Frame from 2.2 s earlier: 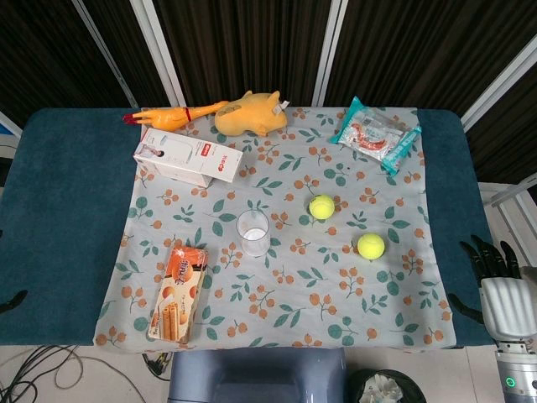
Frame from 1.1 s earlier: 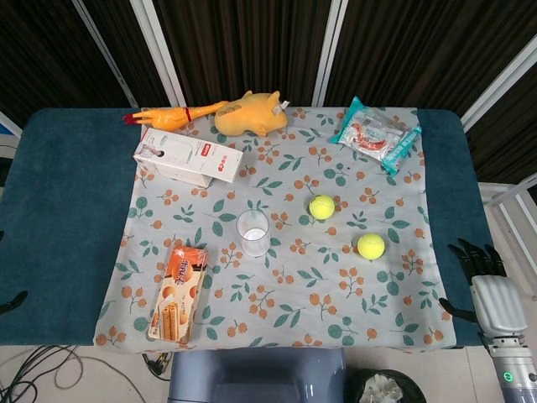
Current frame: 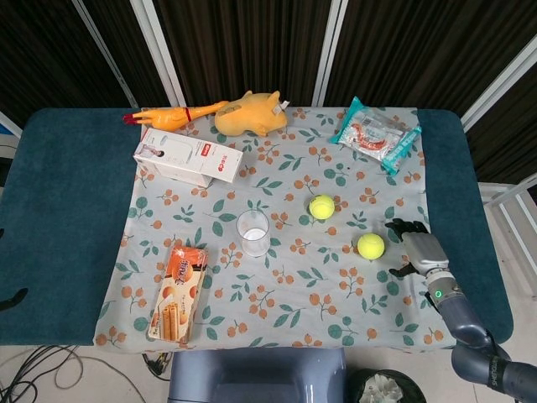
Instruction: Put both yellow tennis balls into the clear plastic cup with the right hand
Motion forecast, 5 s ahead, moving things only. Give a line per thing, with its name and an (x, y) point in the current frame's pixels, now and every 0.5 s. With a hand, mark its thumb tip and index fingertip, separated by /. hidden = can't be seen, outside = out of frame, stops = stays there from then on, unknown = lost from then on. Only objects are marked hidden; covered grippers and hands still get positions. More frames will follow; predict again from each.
yellow tennis ball: (371, 246) (371, 246) (371, 246) (371, 244) (370, 235) (369, 217) (323, 185) (268, 202) (251, 219) (253, 227) (256, 238)
right hand: (389, 270)/(385, 224) (368, 264)/(363, 219) (362, 260)/(357, 221) (365, 258)/(361, 224) (365, 250)/(363, 223) (363, 232)/(361, 204) (318, 201)/(313, 170) (266, 220)/(257, 188) (250, 236)/(238, 205) (254, 240)/(240, 209) (271, 228)/(258, 194)
left hand: (26, 290)/(3, 230) (26, 290)/(3, 230) (24, 289)/(1, 229) (24, 289)/(0, 230) (23, 290)/(0, 230) (22, 290)/(0, 231) (20, 290)/(0, 231) (13, 289)/(0, 231) (13, 288)/(0, 231) (10, 287)/(0, 231) (8, 289)/(0, 231)

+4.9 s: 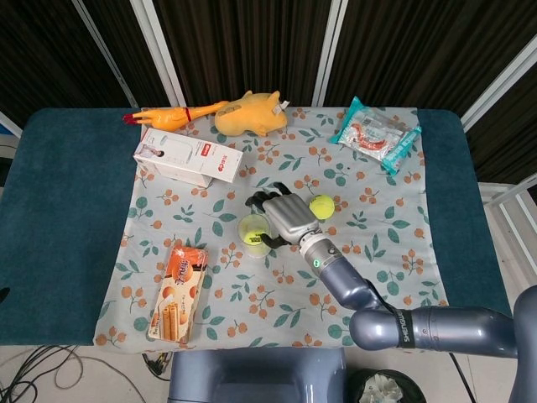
yellow tennis ball: (321, 207) hidden (321, 207) (321, 207) (320, 206) (320, 205) (321, 201) (302, 196) (266, 204) (257, 221) (257, 228)
right hand: (261, 235)/(246, 204) (311, 218)/(304, 177) (338, 225)/(334, 183) (329, 223)/(326, 188) (320, 218)/(318, 191) (315, 218)/(313, 192) (314, 213)/(312, 190) (296, 211)/(289, 185) (261, 220)/(250, 192) (252, 237)/(241, 210) (257, 239)/(244, 207)

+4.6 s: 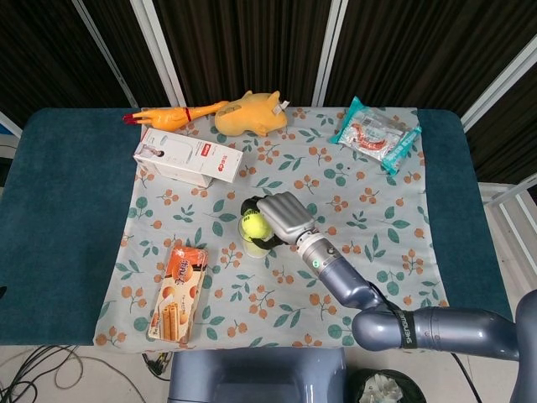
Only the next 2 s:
right hand: (252, 239)/(242, 213) (258, 239)/(244, 205) (277, 235)/(262, 193) (353, 229)/(346, 182) (429, 267)/(430, 220)

